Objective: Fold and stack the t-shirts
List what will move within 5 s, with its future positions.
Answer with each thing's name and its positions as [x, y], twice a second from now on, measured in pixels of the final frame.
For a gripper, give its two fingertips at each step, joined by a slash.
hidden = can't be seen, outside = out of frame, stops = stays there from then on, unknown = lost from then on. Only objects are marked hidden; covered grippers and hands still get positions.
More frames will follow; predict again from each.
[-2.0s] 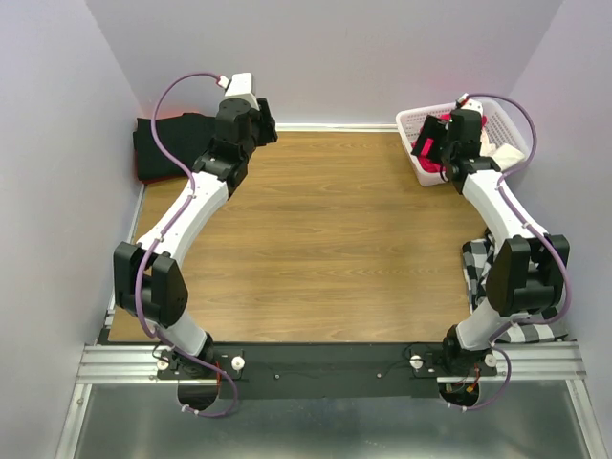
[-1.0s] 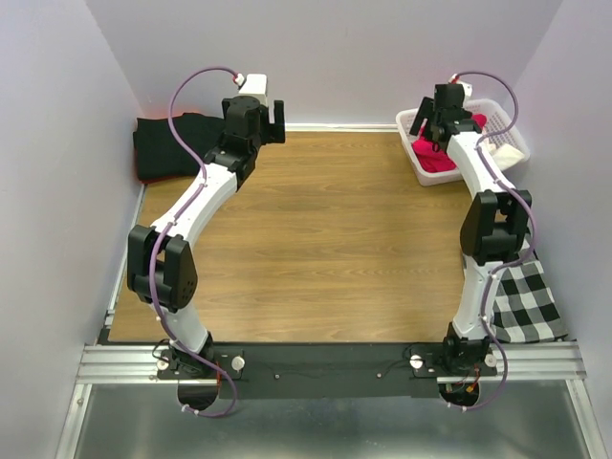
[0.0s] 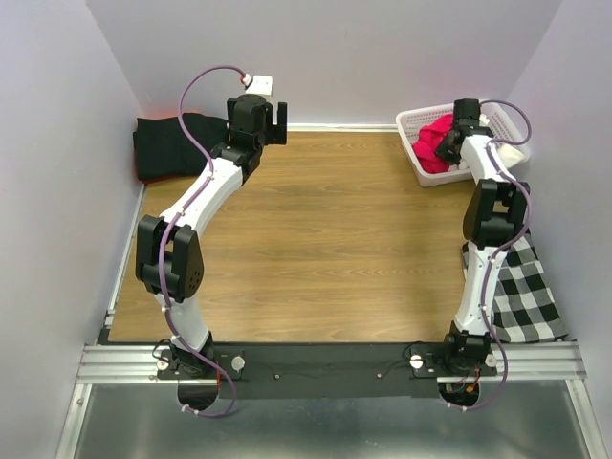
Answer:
red t-shirt: [446, 143] [443, 133] [438, 114] [391, 100] [329, 165] [297, 185] [328, 199] [344, 196] stops
robot's left gripper: [247, 124]/[278, 126] [247, 124]/[278, 126] [247, 124]/[278, 126] [227, 121]/[255, 114] [219, 120]/[245, 110] [210, 120]/[235, 110] [217, 137]/[242, 129] [259, 156]/[285, 157] [282, 178]/[303, 182] [298, 192]/[314, 195] [298, 188]/[298, 188]
robot's right gripper: [439, 159]/[441, 160] [447, 144]/[447, 144] [440, 102]/[440, 102] [404, 81]/[404, 81] [334, 151]/[334, 151] [293, 181]/[293, 181] [338, 192]/[338, 192] [365, 193]/[368, 194] [360, 201]/[369, 203] [361, 201]/[371, 204] [365, 201]/[372, 203]

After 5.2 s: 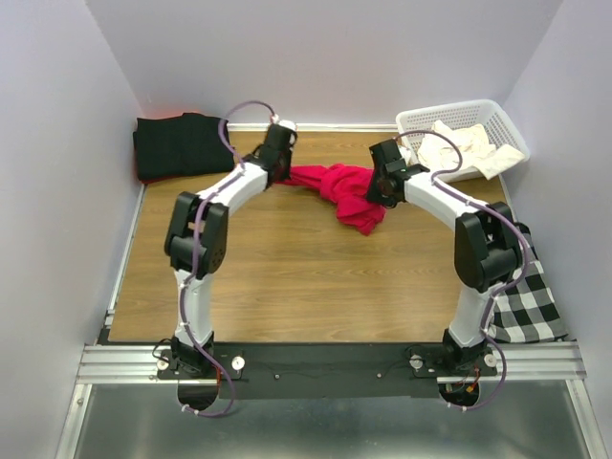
red t-shirt: [344, 191] [276, 179] [268, 180] [267, 181] [265, 181] [265, 181] [266, 181] [294, 147] [320, 145] [340, 157] [338, 149]
robot's left gripper: [279, 172]/[279, 172] [231, 105]/[231, 105] [231, 118]/[231, 118] [223, 127]/[223, 127] [221, 134]/[221, 134] [221, 137]/[221, 137] [217, 136]/[217, 136] [189, 63]/[189, 63] [163, 49]/[163, 49] [153, 87]/[153, 87] [186, 97]/[186, 97]
robot's right gripper: [371, 199]/[378, 201] [384, 174]/[402, 179] [333, 179]/[348, 181] [294, 177]/[306, 180] [285, 180]/[295, 183] [286, 188]/[287, 188] [299, 177]/[299, 177] [382, 102]/[382, 102] [456, 61]/[456, 61] [491, 67]/[491, 67] [462, 71]/[462, 71]

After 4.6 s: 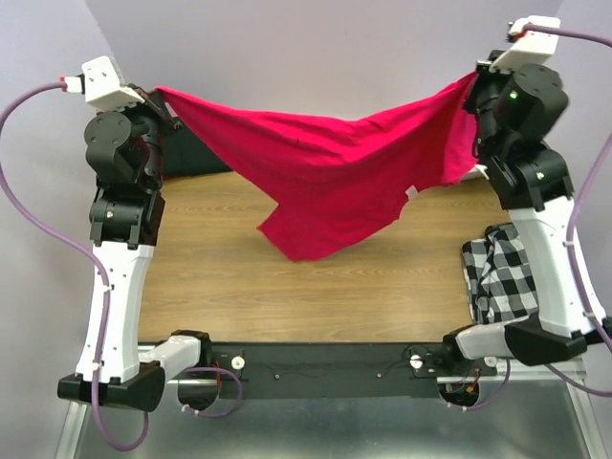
red t-shirt: [337, 164] [338, 147] [338, 168] [337, 193] [328, 205] [319, 208] [316, 209] [316, 209] [316, 209] [314, 203] [310, 192]
robot's left gripper: [156, 89]/[156, 89] [187, 95]/[187, 95] [175, 101]/[175, 101] [191, 114]/[191, 114] [217, 160]/[217, 160] [223, 153]/[223, 153] [224, 156]/[224, 156] [223, 159]/[223, 159] [220, 160]/[220, 160] [216, 157]/[216, 157] [211, 154]/[211, 154]
robot's right gripper: [484, 70]/[484, 70] [463, 68]/[463, 68] [498, 67]/[498, 67] [448, 73]/[448, 73] [372, 134]/[372, 134] [366, 131]/[390, 130] [349, 228]/[370, 229] [346, 255]/[362, 256] [352, 263]/[354, 263] [362, 254]/[362, 254] [371, 201]/[371, 201]

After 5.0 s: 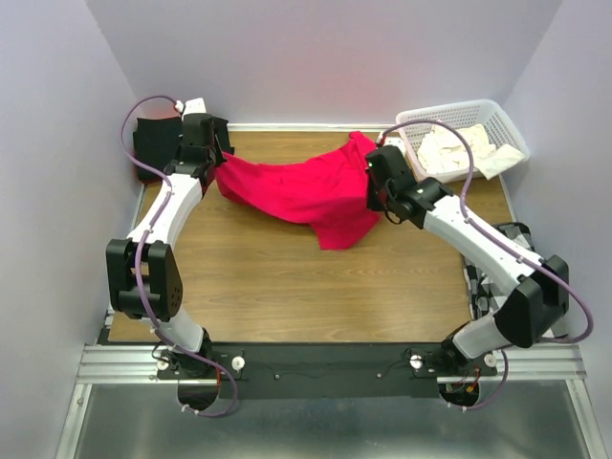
red t-shirt: [310, 190] [305, 195] [301, 200] [302, 209] [308, 219] stops
robot's left gripper: [210, 153]/[210, 153] [206, 139]/[206, 139] [182, 124]/[182, 124] [210, 160]/[210, 160] [209, 181]/[209, 181] [208, 172]/[208, 172] stops
robot's right gripper: [372, 199]/[372, 199] [376, 185]/[376, 185] [408, 168]/[408, 168] [394, 192]/[394, 192] [373, 190]/[373, 190] [362, 177]/[382, 177] [380, 207]/[394, 210] [385, 214]/[395, 217] [378, 218]/[386, 221] [380, 220]/[383, 222] [383, 220]/[388, 222]

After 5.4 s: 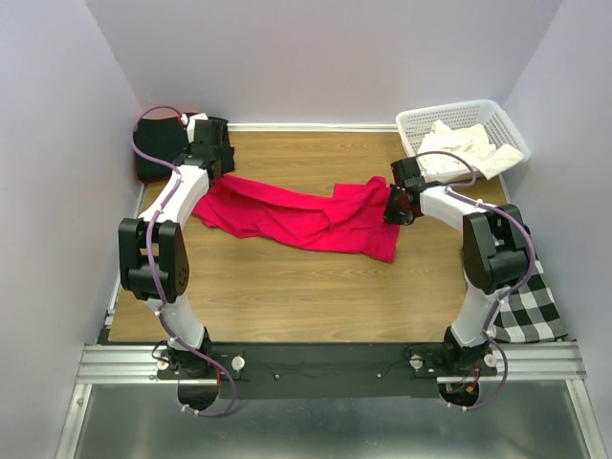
red t-shirt: [305, 217] [306, 216] [312, 217] [349, 224] [352, 225] [352, 225] [352, 225] [352, 225] [352, 225] [351, 224] [340, 196]
robot's left gripper: [211, 172]/[211, 172] [211, 172]/[211, 172] [218, 186]/[218, 186] [247, 212]/[249, 212] [243, 207]/[255, 208] [251, 226]/[258, 226] [254, 227]/[261, 228] [257, 212]/[264, 212] [259, 212]/[262, 212] [257, 205]/[257, 205] [229, 146]/[229, 146]
robot's right gripper: [388, 221]/[388, 221] [393, 212]/[393, 212] [426, 198]/[426, 198] [459, 200]/[459, 200] [465, 201]/[465, 201] [464, 202]/[464, 202] [462, 204]/[462, 204] [460, 204]/[460, 204] [460, 205]/[460, 205] [459, 205]/[459, 205] [477, 152]/[477, 152]

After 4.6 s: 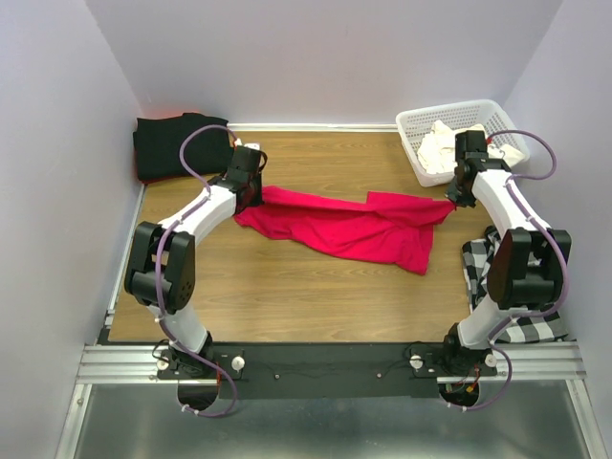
red t-shirt: [350, 224] [337, 185] [344, 138] [355, 139] [350, 156] [355, 125] [362, 91] [347, 113] [328, 147] [325, 108] [333, 102]
robot's left gripper: [253, 199]/[253, 199] [220, 132]/[220, 132] [211, 80]/[211, 80] [176, 71]/[176, 71] [194, 50]/[194, 50] [224, 51]/[224, 51] [205, 38]/[205, 38] [168, 35]/[168, 35] [181, 39]/[181, 39] [197, 44]/[197, 44] [183, 67]/[183, 67]
robot's right gripper: [459, 204]/[459, 204] [486, 132]/[486, 132] [517, 66]/[517, 66] [575, 56]/[575, 56] [558, 5]/[558, 5] [500, 26]/[500, 26] [525, 27]/[525, 27] [556, 29]/[556, 29] [517, 21]/[517, 21] [477, 20]/[477, 20] [496, 34]/[496, 34]

